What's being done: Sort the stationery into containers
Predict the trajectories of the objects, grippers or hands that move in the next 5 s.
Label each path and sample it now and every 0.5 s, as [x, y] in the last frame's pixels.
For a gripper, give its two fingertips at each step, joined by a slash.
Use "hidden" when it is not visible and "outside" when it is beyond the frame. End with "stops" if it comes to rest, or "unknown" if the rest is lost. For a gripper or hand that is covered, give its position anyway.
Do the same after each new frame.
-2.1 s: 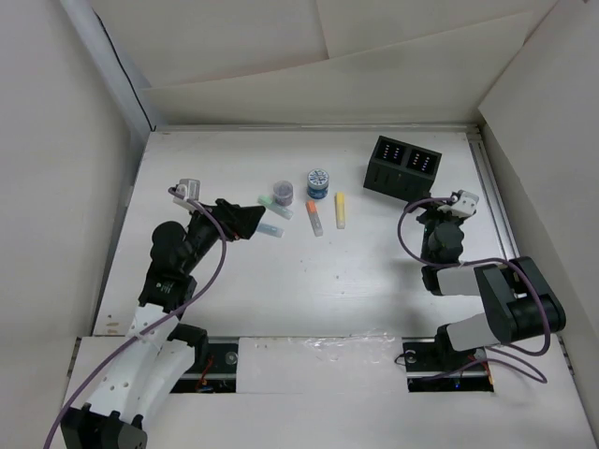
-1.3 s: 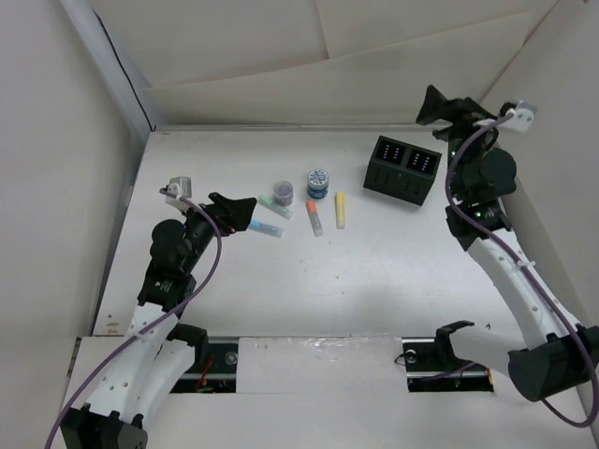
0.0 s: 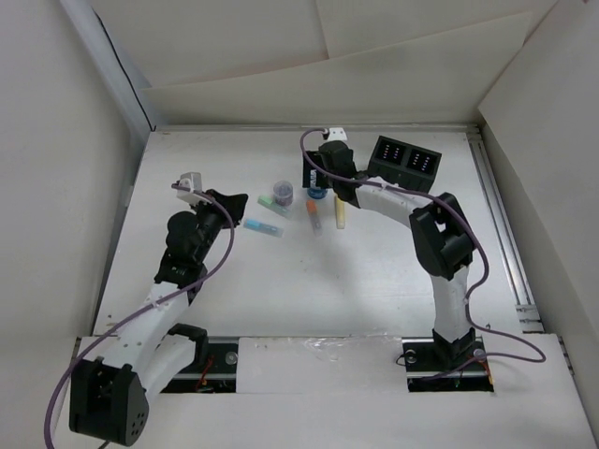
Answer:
blue jar with patterned lid: [317, 183] [317, 183] [325, 180] [424, 135] [424, 153] [422, 159] [421, 161] hidden hidden hidden [433, 141]
robot's left gripper: [243, 194]/[246, 194] [243, 198]/[262, 197] [245, 205]/[263, 204] [252, 206]/[269, 207] stops
robot's right gripper: [306, 176]/[333, 175] [306, 177]/[331, 176] [313, 177]/[334, 176] [429, 107]/[451, 119] [422, 135]/[442, 145] [417, 142]/[440, 153] [401, 132]/[430, 144] [411, 148]/[440, 160] [414, 151]/[442, 163] [414, 155]/[435, 163] [426, 137]/[446, 146]

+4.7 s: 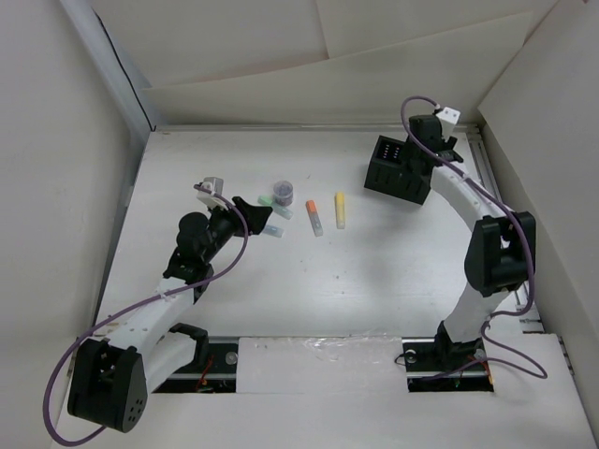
blue jar with patterned lid: hidden [433, 141] [426, 154] [425, 157] [426, 158] hidden [420, 166] stops
robot's left gripper: [254, 206]/[270, 207] [256, 207]/[273, 208] [258, 207]/[275, 209] [258, 206]/[275, 208] [258, 207]/[275, 209] [257, 207]/[273, 209] [234, 205]/[252, 202] [230, 207]/[248, 203] [231, 208]/[249, 204] [232, 209]/[250, 205] [236, 210]/[254, 207]
robot's right gripper: [414, 153]/[435, 161] [430, 133]/[450, 144] [422, 146]/[441, 156] [424, 151]/[444, 161] [421, 144]/[445, 156] [396, 138]/[396, 138] [282, 197]/[309, 190] [271, 198]/[297, 190] [273, 195]/[293, 189] [278, 182]/[296, 178] [419, 122]/[439, 132]

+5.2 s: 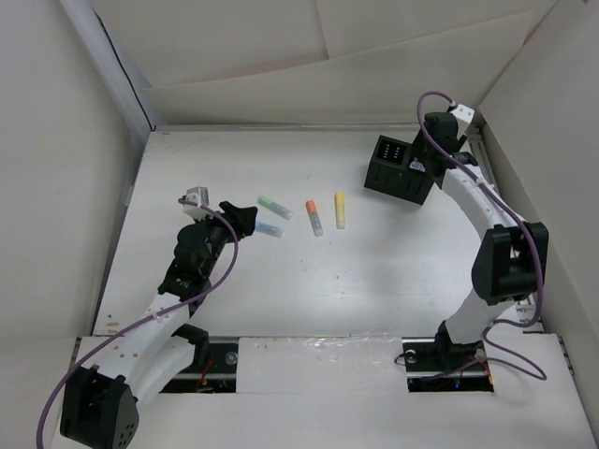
yellow highlighter: [340, 210] [340, 210] [340, 210] [340, 210] [340, 210] [340, 209] [340, 208] [339, 208] [343, 200] [353, 184] [367, 170]
robot's left gripper: [237, 211]/[254, 207] [238, 212]/[256, 208] [249, 219]/[266, 215] [308, 200]/[319, 201] [344, 201]/[354, 202] [329, 203]/[345, 205] [337, 196]/[347, 197] [337, 197]/[347, 198] [340, 198]/[347, 199] [365, 137]/[373, 137] [381, 132]/[388, 131]
robot's right gripper: [420, 147]/[439, 157] [418, 152]/[436, 160] [413, 148]/[439, 161] [406, 143]/[406, 143] [391, 170]/[409, 176] [392, 176]/[409, 182] [390, 179]/[407, 184] [389, 180]/[406, 185] [392, 180]/[409, 186] [407, 178]/[423, 184] [409, 181]/[414, 183]

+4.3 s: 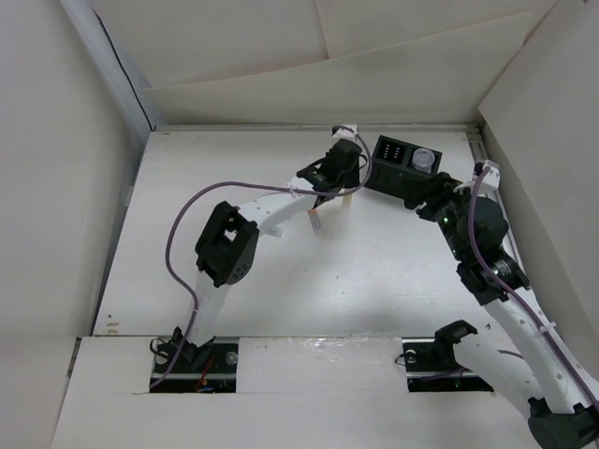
yellow highlighter: [347, 190] [361, 176] [375, 162] [381, 153] [377, 150] [376, 151] [376, 153] [376, 154] [375, 152] [367, 156] [360, 157]
robot's left gripper: [349, 175]/[357, 176] [380, 115]/[388, 115] [381, 134]/[389, 134] [383, 125]/[390, 125] [378, 124]/[385, 124] [378, 134]/[385, 134] [376, 138]/[384, 138] [374, 135]/[383, 134] [360, 125]/[373, 124] [352, 140]/[369, 140] [360, 146]/[367, 146]
robot's right gripper: [404, 179]/[420, 185] [409, 180]/[417, 183] [396, 175]/[399, 176] [390, 168]/[405, 172] [378, 166]/[391, 167] [368, 172]/[379, 173] [367, 172]/[372, 173] [370, 170]/[372, 171] [374, 172]/[377, 172] [359, 176]/[362, 176] [356, 176]/[359, 176]

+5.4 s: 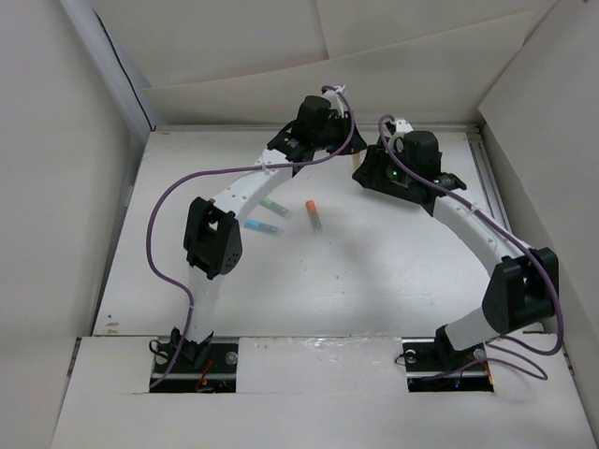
yellow highlighter: [356, 157] [362, 154] [375, 147] [378, 152] [380, 157] stops
robot's left gripper: [359, 145]/[366, 145] [364, 136]/[370, 135] [372, 127]/[379, 126] [373, 122]/[379, 121] [377, 131]/[394, 131] [351, 126]/[363, 125] [307, 200]/[318, 199] [308, 207]/[321, 206] [308, 204]/[321, 203] stops
robot's right gripper: [352, 175]/[368, 174] [387, 156]/[408, 160] [400, 159]/[420, 167] [401, 157]/[419, 165] [398, 158]/[419, 168] [394, 172]/[394, 172] [376, 181]/[387, 184] [373, 183]/[385, 186] [371, 184]/[383, 188] [369, 185]/[382, 188] [364, 185]/[383, 190]

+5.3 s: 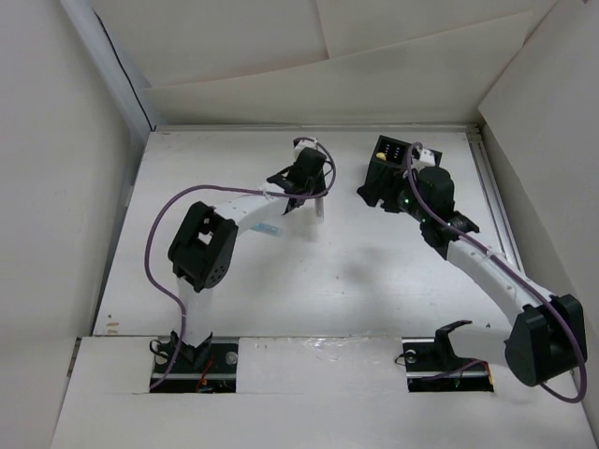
orange-capped highlighter: [319, 205] [323, 200] [326, 202] [327, 203] [327, 203] [330, 197] [358, 172] hidden hidden hidden hidden
robot's left gripper: [315, 188]/[322, 187] [321, 172]/[328, 171] [320, 177]/[326, 176] [325, 179]/[331, 178] [324, 179]/[330, 178] [313, 172]/[332, 170] [296, 187]/[315, 184] [285, 198]/[305, 197] [285, 198]/[305, 197] [284, 197]/[303, 196] [268, 194]/[283, 191]
robot's right gripper: [357, 189]/[375, 193] [338, 201]/[355, 200] [321, 203]/[333, 201] [319, 196]/[327, 195] [322, 193]/[325, 193] [327, 188]/[330, 187] [381, 146]/[385, 148] [400, 134]/[405, 136] [405, 136]/[409, 138] [385, 139]/[403, 144] [360, 137]/[360, 137]

